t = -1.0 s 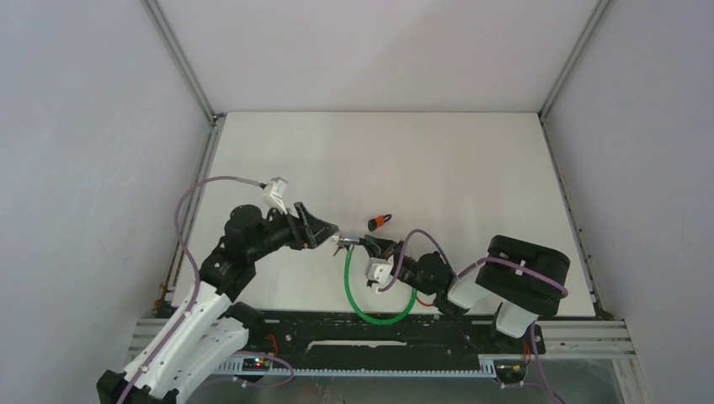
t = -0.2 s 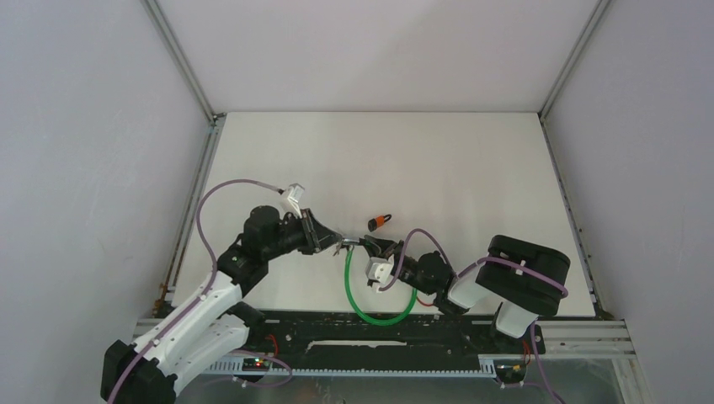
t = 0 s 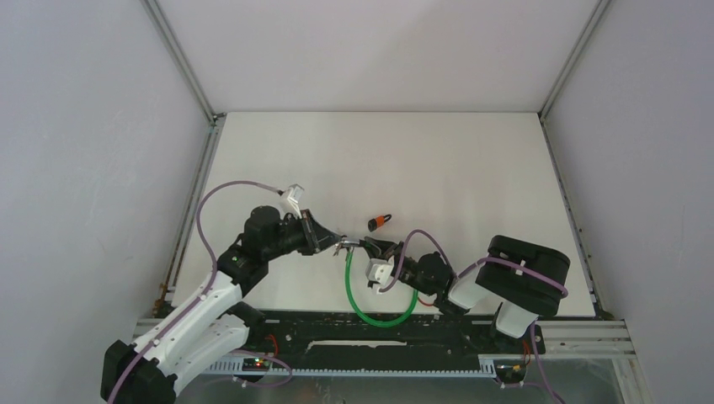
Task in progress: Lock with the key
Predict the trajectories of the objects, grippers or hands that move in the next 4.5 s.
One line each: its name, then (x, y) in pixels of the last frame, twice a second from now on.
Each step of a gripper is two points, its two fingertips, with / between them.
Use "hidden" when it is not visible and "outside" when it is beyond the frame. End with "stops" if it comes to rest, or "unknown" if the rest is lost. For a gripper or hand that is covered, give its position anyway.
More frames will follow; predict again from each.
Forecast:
green cable lock: (377, 282) (379, 285) (380, 285) (378, 284) (375, 281) (384, 268) (382, 256) (379, 243) (379, 237) (379, 237)
silver keys on ring: (338, 246) (337, 251) (333, 254) (329, 257) (316, 257) (301, 259) stops
robot's left gripper: (340, 238)/(340, 238) (339, 243)/(339, 243) (335, 248)/(335, 248) (328, 249)/(328, 249) (310, 248)/(310, 248) (301, 249)/(304, 246) (304, 238)/(317, 229) (285, 219)/(309, 205) (279, 208)/(306, 198) (275, 194)/(304, 185)
robot's right gripper: (363, 239)/(364, 238) (362, 241)/(363, 239) (359, 241)/(360, 239) (356, 241)/(357, 239) (362, 233)/(362, 231) (372, 226)/(372, 224) (380, 217)/(382, 215) (390, 200)/(395, 197) (396, 201)/(418, 193) (413, 182)/(436, 187)

